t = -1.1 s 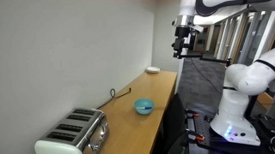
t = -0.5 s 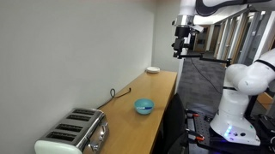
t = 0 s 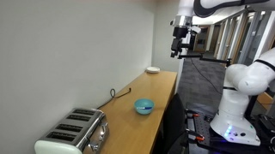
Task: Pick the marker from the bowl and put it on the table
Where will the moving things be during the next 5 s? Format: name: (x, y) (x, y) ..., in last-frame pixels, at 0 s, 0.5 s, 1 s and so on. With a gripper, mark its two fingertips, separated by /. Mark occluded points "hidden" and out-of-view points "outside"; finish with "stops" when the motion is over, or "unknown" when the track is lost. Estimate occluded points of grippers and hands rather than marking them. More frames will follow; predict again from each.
white marker with blue cap: (144, 108) (144, 108) (144, 108) (144, 108) (144, 108) (144, 108) (144, 108) (144, 108) (145, 106) (145, 103) (144, 106)
gripper: (175, 55)/(172, 57) (157, 65)/(156, 68) (149, 81)/(149, 85) (146, 92)/(147, 97) (144, 99)/(145, 105) (141, 103)/(141, 108) (141, 106)/(141, 112) (140, 109)/(140, 111) (140, 107)/(140, 108) (142, 103)/(142, 103) (139, 107)/(139, 108)

